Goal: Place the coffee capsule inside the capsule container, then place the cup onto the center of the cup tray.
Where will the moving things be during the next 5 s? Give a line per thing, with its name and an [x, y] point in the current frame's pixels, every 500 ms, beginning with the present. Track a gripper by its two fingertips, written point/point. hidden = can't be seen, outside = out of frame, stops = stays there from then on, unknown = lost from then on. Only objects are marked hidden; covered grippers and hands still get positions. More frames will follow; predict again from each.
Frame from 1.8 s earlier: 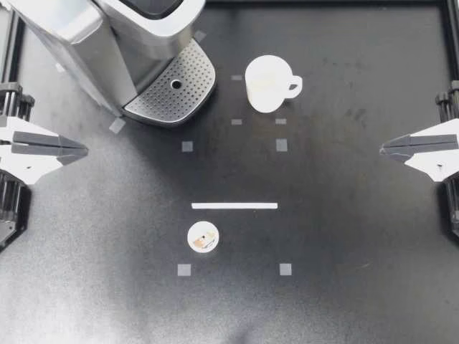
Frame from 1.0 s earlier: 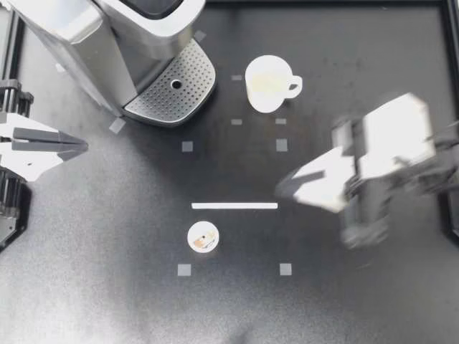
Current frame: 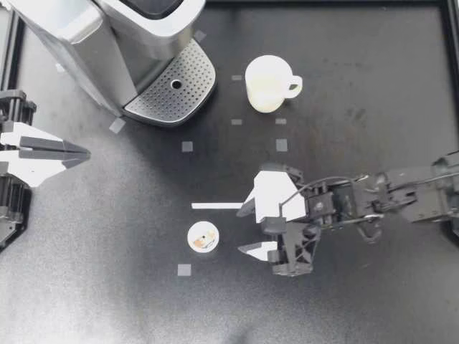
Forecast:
coffee capsule: [203, 237] [203, 237] [203, 237] [203, 237] [203, 237] [203, 237] [203, 237] [209, 234] [237, 225] [265, 212] [283, 200]
robot's left gripper: [83, 152]/[83, 155] [83, 153]/[83, 156] [83, 154]/[83, 157] [84, 155]/[84, 157] [84, 156]/[84, 158] [83, 157]/[83, 160] [80, 156]/[79, 159] [81, 157]/[81, 159] [134, 124]/[134, 127] [167, 100]/[168, 103] [179, 68]/[179, 70]
robot's right gripper: [242, 257]/[242, 207] [227, 260]/[225, 210] [219, 262]/[217, 213] [226, 264]/[225, 211] [214, 266]/[213, 213] [201, 264]/[201, 212] [203, 258]/[202, 217] [200, 254]/[200, 219] [234, 246]/[238, 212] [265, 232]/[268, 198] [288, 214]/[291, 180]

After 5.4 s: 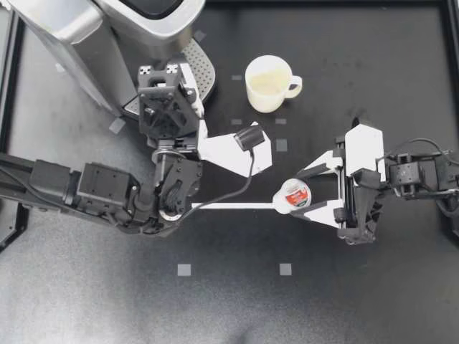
coffee capsule: [293, 196] [291, 196] [291, 196] [291, 196] [291, 193] [292, 189] [291, 187] [299, 162] [307, 97] [284, 35] [224, 16]
silver coffee machine lid: [152, 11] [152, 11] [150, 8] [146, 4] [142, 2] hidden [134, 3] [125, 2] stops
robot's left gripper: [182, 62]/[182, 64] [176, 53]/[177, 54] [174, 41]/[175, 43] [161, 18]/[161, 19] outside outside outside outside outside outside outside
robot's right gripper: [296, 213]/[298, 179] [295, 213]/[297, 178] [295, 213]/[297, 179] [295, 212]/[297, 178] [295, 211]/[297, 177] [296, 205]/[299, 170] [296, 203]/[298, 168] [298, 192]/[301, 157] [321, 121]/[329, 81] [292, 53]/[307, 9] [224, 35]/outside

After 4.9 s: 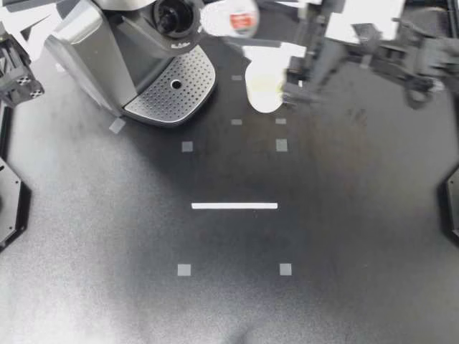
coffee capsule: [229, 17] [200, 12] [189, 12] [185, 13] [179, 14] [176, 16] [176, 16] [175, 15] [169, 12] hidden hidden
silver coffee machine lid: [125, 2] [125, 2] [125, 2] [125, 2] [125, 2] [125, 2] [125, 2] [126, 3] [129, 4] [146, 6] [150, 9]
robot's left gripper: outside outside outside outside outside outside/[62, 0] outside outside outside outside outside
robot's right gripper: [234, 37]/outside [198, 26]/outside [190, 26]/outside [185, 27]/outside [175, 31]/outside [170, 39]/outside [215, 60]/outside [262, 67]/[277, 22] [282, 66]/[296, 21] [292, 67]/[307, 21] [296, 72]/[310, 27]

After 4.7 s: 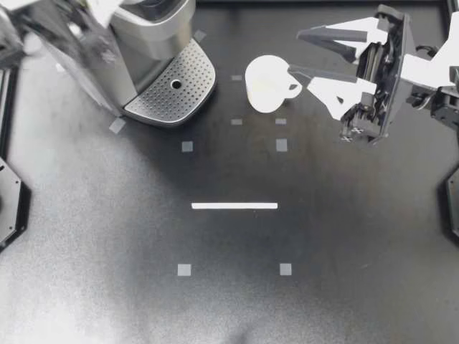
robot's left gripper: outside [170, 3]/[172, 5] outside outside outside outside outside outside outside outside outside
robot's right gripper: [293, 69]/[307, 25] [302, 76]/[316, 30] [306, 83]/[319, 38] [315, 71]/[327, 31] [318, 76]/[320, 40] [310, 86]/[313, 55] [304, 90]/[307, 59] [297, 96]/[300, 66] [294, 99]/[297, 70] [293, 93]/[294, 81] [292, 90]/[293, 83]

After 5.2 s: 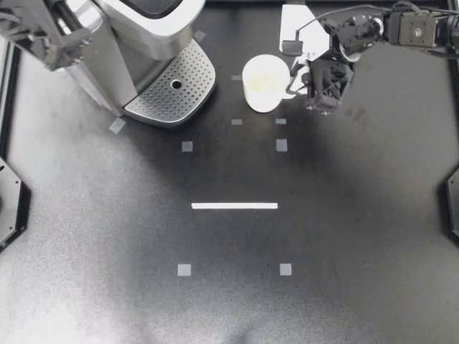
white mug: [267, 84] [230, 75] [205, 71] [193, 71] [186, 71] [180, 72] stops
robot's right gripper: [292, 90]/[293, 84] [257, 83]/[257, 77] [227, 79]/[228, 73] [214, 76]/[215, 70] [208, 74]/[209, 68] [204, 79]/[205, 65] [204, 88]/[208, 58] [235, 89]/[240, 57] [262, 98]/[270, 72] [273, 102]/[283, 73] [272, 102]/[282, 72]

